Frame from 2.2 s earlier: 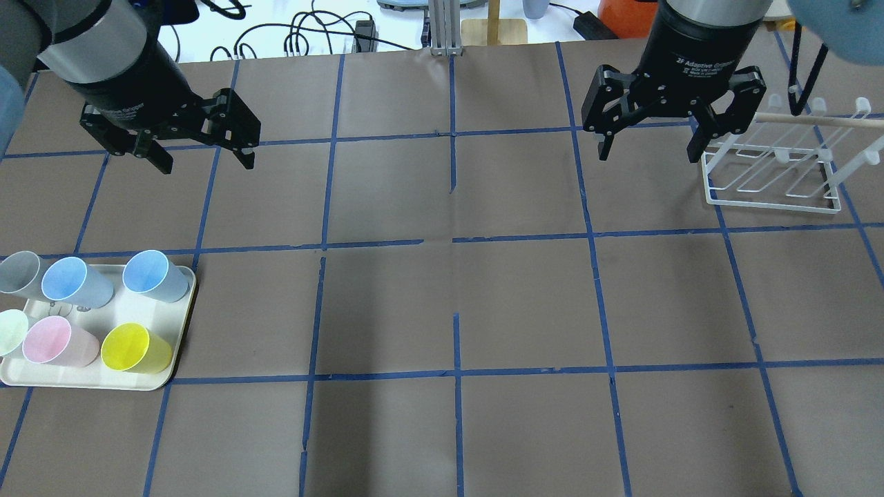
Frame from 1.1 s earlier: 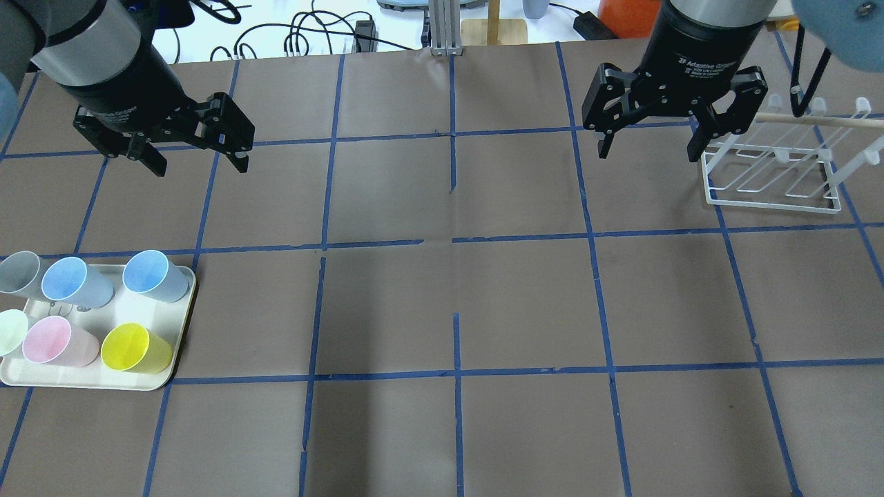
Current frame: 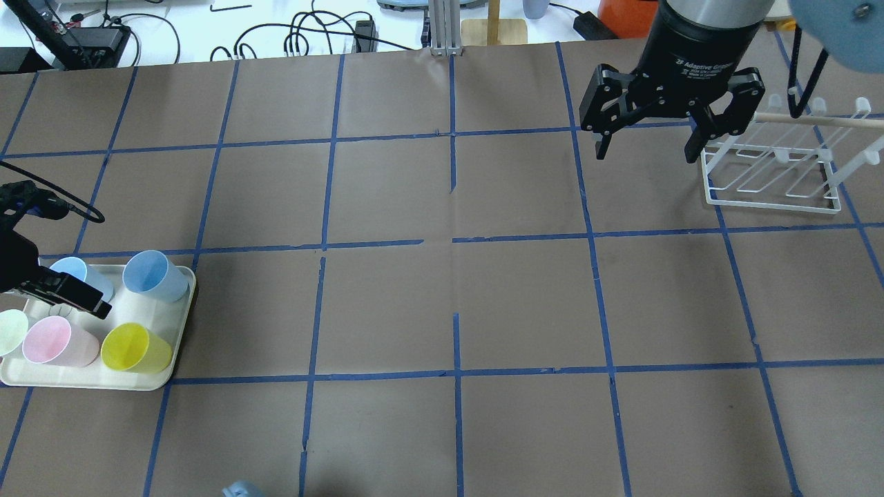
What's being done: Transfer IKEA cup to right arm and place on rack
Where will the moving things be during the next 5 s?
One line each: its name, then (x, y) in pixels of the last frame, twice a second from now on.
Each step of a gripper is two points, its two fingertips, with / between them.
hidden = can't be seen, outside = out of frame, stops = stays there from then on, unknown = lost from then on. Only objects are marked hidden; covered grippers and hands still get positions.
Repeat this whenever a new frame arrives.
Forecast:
yellow plastic cup: (135, 348) (135, 348) (135, 348) (135, 348) (135, 348) (135, 348) (135, 332) (132, 276) (196, 169) (271, 94) (337, 44)
robot's left gripper: (58, 298)/(105, 310) (79, 317)/(120, 336) (91, 326)/(131, 344) (95, 329)/(134, 347) (102, 335)/(140, 352) (114, 339)/(139, 351) (122, 335)/(124, 336) (120, 280)/(121, 281) (181, 177)/(182, 177) (293, 88)/(293, 86) (355, 68)/(354, 66)
robot's right gripper: (604, 155)/(685, 158) (605, 155)/(686, 159) (587, 154)/(665, 162) (567, 139)/(640, 160) (546, 113)/(601, 159) (517, 105)/(561, 161) (505, 82)/(543, 147) (502, 70)/(524, 145) (505, 45)/(506, 130) (489, 46)/(487, 134) (481, 38)/(480, 130)

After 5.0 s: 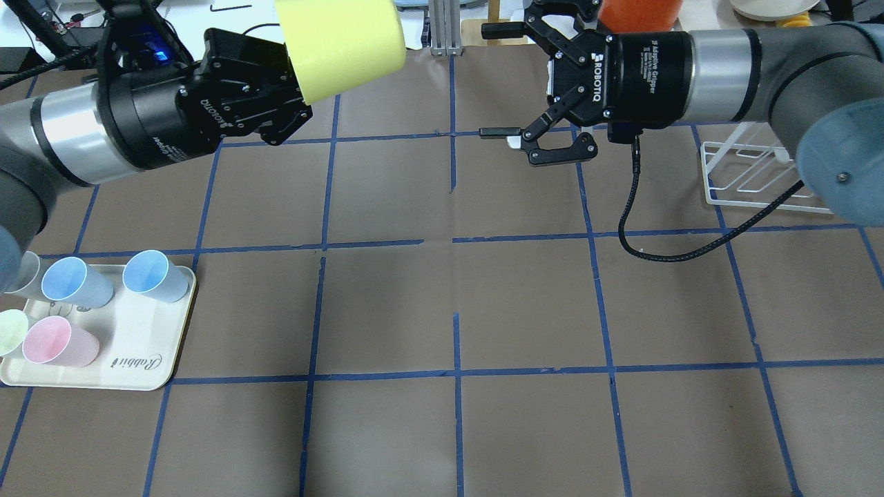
yellow plastic cup: (341, 41) (362, 37) (365, 37) (365, 37) (365, 37) (365, 37) (365, 37) (365, 37) (364, 33) (363, 30) (380, 21)
robot's left gripper: (356, 68)/(356, 65) (377, 62)/(376, 59) (379, 62)/(378, 59) (379, 62)/(379, 60) (380, 63)/(379, 61) (379, 63)/(379, 60) (380, 63)/(379, 61) (380, 63)/(379, 61) (380, 63)/(379, 61) (382, 74)/(374, 49) (373, 93)/(350, 30)
robot's right gripper: (481, 37)/(479, 129) (474, 24)/(473, 124) outside/(453, 107) outside/(426, 108) outside/(423, 93) outside/(424, 89) outside/(415, 83) outside/(404, 93) outside/(384, 87) outside/(379, 68) outside/(384, 61)

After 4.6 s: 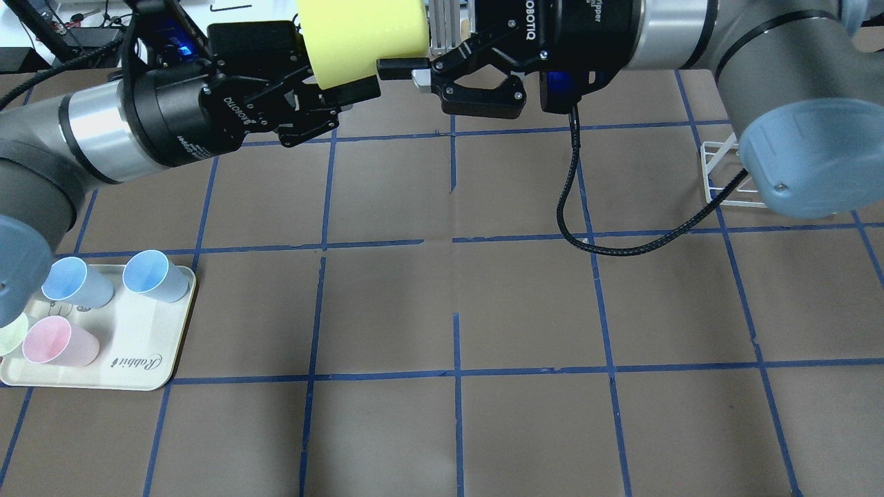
yellow plastic cup: (363, 29) (385, 19) (407, 9) (436, 2) (485, 2) (524, 43) (544, 111) (596, 161) (646, 126) (698, 72) (739, 40)
robot's left gripper: (381, 79)/(370, 44) (373, 93)/(350, 30) (374, 94)/(351, 31) (374, 94)/(350, 31) (371, 108)/(357, 47) (318, 134)/(347, 87) (236, 124)/(295, 112) (190, 132)/(260, 138) (167, 143)/(238, 141) (182, 151)/(251, 141) (178, 157)/(248, 146)
robot's right gripper: outside/(379, 66) outside/(386, 59) outside/(405, 44) outside/(444, 21) outside/(497, 2) (535, 1)/(531, 64) (548, 74)/(561, 131) (577, 141)/(611, 179) (629, 118)/(675, 137) (682, 53)/(729, 65) (727, 27)/(773, 36)

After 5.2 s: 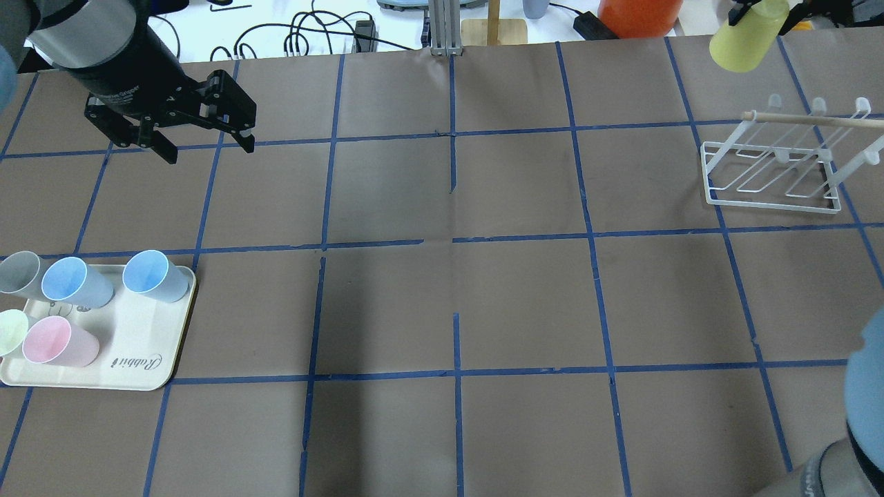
yellow plastic cup: (749, 34) (772, 43) (775, 55) (775, 67) (774, 76) (772, 80) (767, 87) (761, 95) (764, 100) stops
robot's right gripper: (734, 22)/(778, 30) (761, 30)/(802, 36) (771, 44)/(811, 48) (767, 54)/(805, 58) (765, 64)/(803, 68) (763, 69)/(801, 72) (758, 75)/(795, 79) (753, 85)/(788, 89) (751, 89)/(785, 93) (749, 86)/(791, 90) (767, 70)/(819, 74)

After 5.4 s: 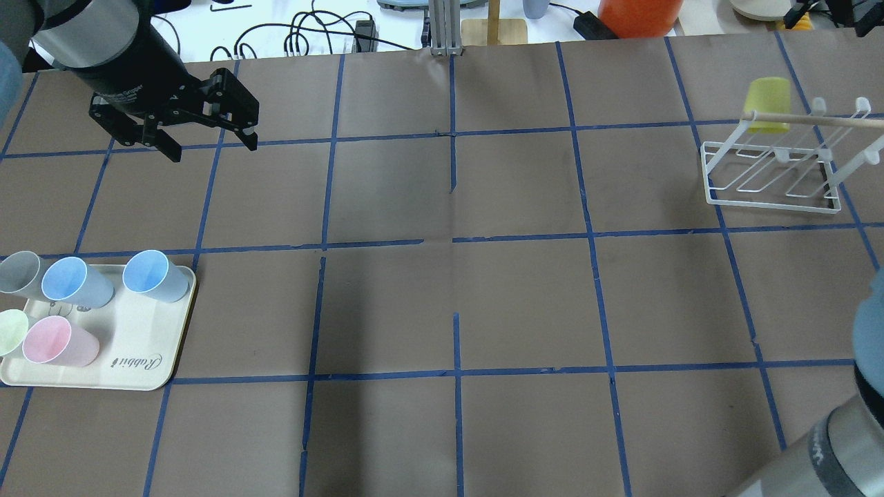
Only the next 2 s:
robot's right gripper: (790, 25)/(856, 33) (729, 22)/(804, 31) (660, 100)/(741, 107) (639, 164)/(720, 165) (638, 194)/(718, 196)

